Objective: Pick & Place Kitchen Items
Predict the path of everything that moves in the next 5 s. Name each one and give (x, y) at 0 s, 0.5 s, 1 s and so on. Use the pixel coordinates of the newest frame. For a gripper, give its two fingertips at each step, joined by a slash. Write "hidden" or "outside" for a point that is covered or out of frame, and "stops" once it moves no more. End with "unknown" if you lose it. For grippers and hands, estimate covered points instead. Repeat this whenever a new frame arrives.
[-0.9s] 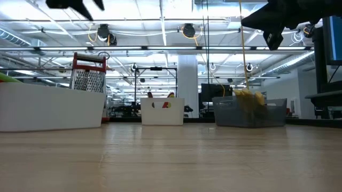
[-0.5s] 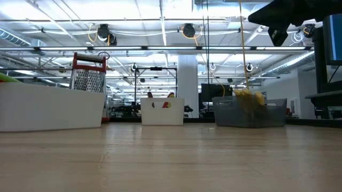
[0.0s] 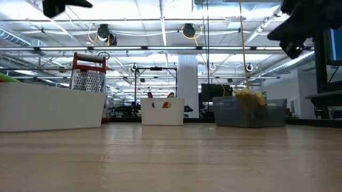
robot's left gripper: (93, 5)/outside (87, 20)/(86, 4) (84, 31)/(83, 17) (78, 38)/(76, 24) (80, 55)/(78, 42) (85, 61)/(84, 49) (83, 62)/(78, 49) stops
robot's right gripper: (267, 34)/(267, 35) (274, 46)/(274, 46) (271, 28)/(271, 29) (284, 10)/(284, 10) (288, 27)/(287, 27) (286, 32)/(286, 32) (295, 37)/(295, 37) stops

